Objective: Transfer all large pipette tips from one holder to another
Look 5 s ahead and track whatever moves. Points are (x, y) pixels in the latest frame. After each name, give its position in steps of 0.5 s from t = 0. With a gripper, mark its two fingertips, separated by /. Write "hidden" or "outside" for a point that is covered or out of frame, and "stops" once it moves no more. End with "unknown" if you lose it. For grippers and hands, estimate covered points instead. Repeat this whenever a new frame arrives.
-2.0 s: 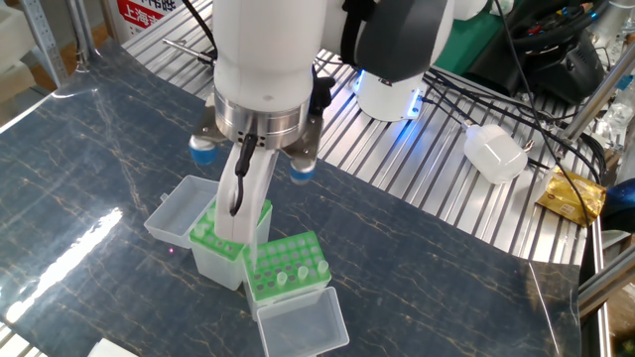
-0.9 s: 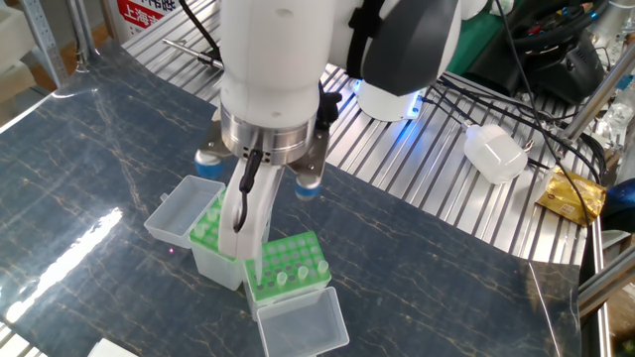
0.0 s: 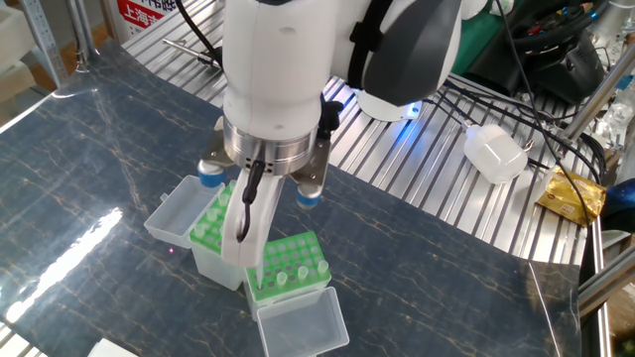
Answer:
clear large pipette tip: (259, 272) (259, 272) (260, 273) (261, 276) (264, 282) (272, 287) (275, 290) (280, 294) stops
gripper: (260, 235)/(259, 239) (260, 236)/(259, 239) (262, 237)/(261, 240) (267, 242)/(266, 246) (274, 258)/(273, 261) (280, 266)/(279, 269) (280, 265)/(279, 268) (286, 264)/(285, 268) stops

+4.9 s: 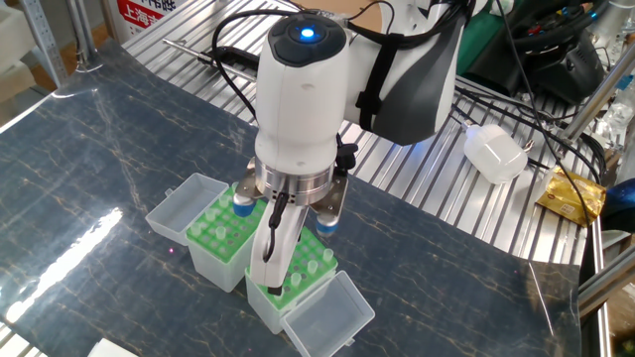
gripper: (286, 264)/(285, 267) (292, 242)/(278, 289) (279, 233)/(274, 282) (257, 223)/(252, 271) (251, 221)/(243, 268) (237, 216)/(221, 260) (231, 213)/(211, 256) (232, 215)/(209, 257) (231, 218)/(208, 259) (230, 216)/(207, 257) (234, 216)/(213, 257)

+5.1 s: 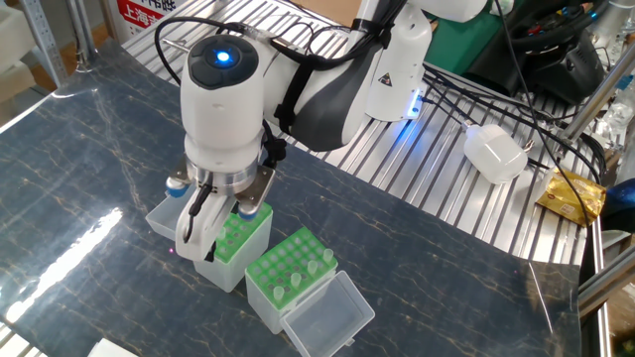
clear large pipette tip: (221, 236) (221, 236) (221, 236) (221, 236) (222, 235) (226, 230) (229, 222) (233, 219) (240, 217) (247, 217) (258, 224)
gripper: (234, 216)/(213, 257) (234, 216)/(213, 257) (234, 216)/(213, 257) (234, 216)/(213, 257) (225, 234)/(223, 237) (227, 220)/(225, 224) (230, 209)/(229, 212) (233, 206)/(232, 209) (241, 192)/(240, 196) (248, 188)/(248, 192) (260, 194)/(260, 197)

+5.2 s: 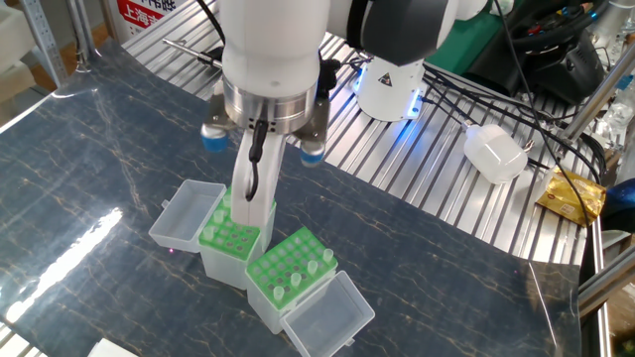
clear large pipette tip: (263, 229) (267, 238) (272, 246) (275, 251) (278, 259) (279, 261) (280, 264) (281, 267) (281, 271) (280, 276) (280, 279)
gripper: (265, 200)/(264, 204) (269, 210)/(268, 214) (274, 216)/(273, 220) (278, 222)/(277, 226) (280, 227)/(279, 230) (281, 228)/(280, 232) (284, 229)/(283, 233) (284, 231)/(283, 234) (284, 235)/(283, 238) (286, 241)/(285, 245) (286, 241)/(285, 245)

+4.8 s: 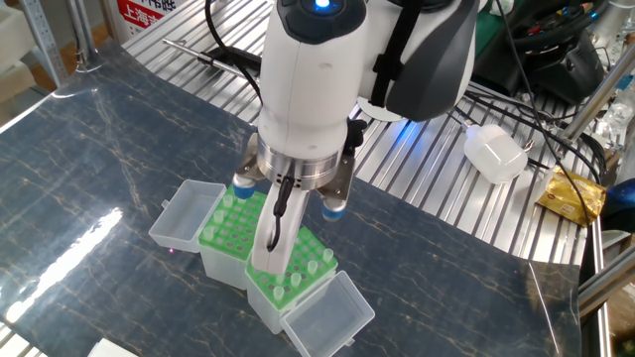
gripper: (286, 241)/(285, 245) (286, 241)/(285, 245) (293, 221)/(277, 270) (285, 216)/(274, 265) (278, 208)/(268, 255) (276, 201)/(266, 246) (270, 196)/(260, 239) (267, 190)/(257, 232) (262, 187)/(251, 229) (259, 185)/(248, 226) (258, 183)/(246, 223)

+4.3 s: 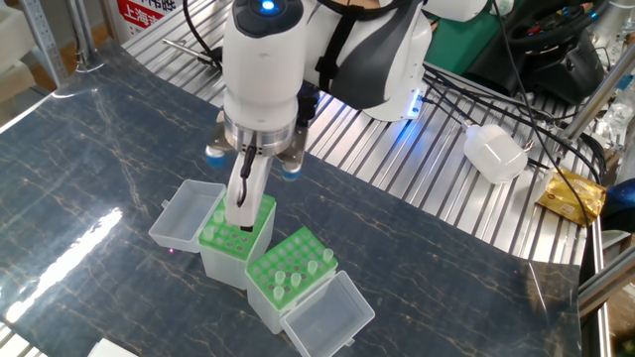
gripper: (261, 186)/(250, 227) (258, 183)/(246, 224) (258, 183)/(246, 223) (258, 183)/(246, 223) (258, 183)/(246, 223) (259, 183)/(247, 223) (258, 178)/(246, 219) (254, 177)/(241, 217) (254, 176)/(241, 214) stops

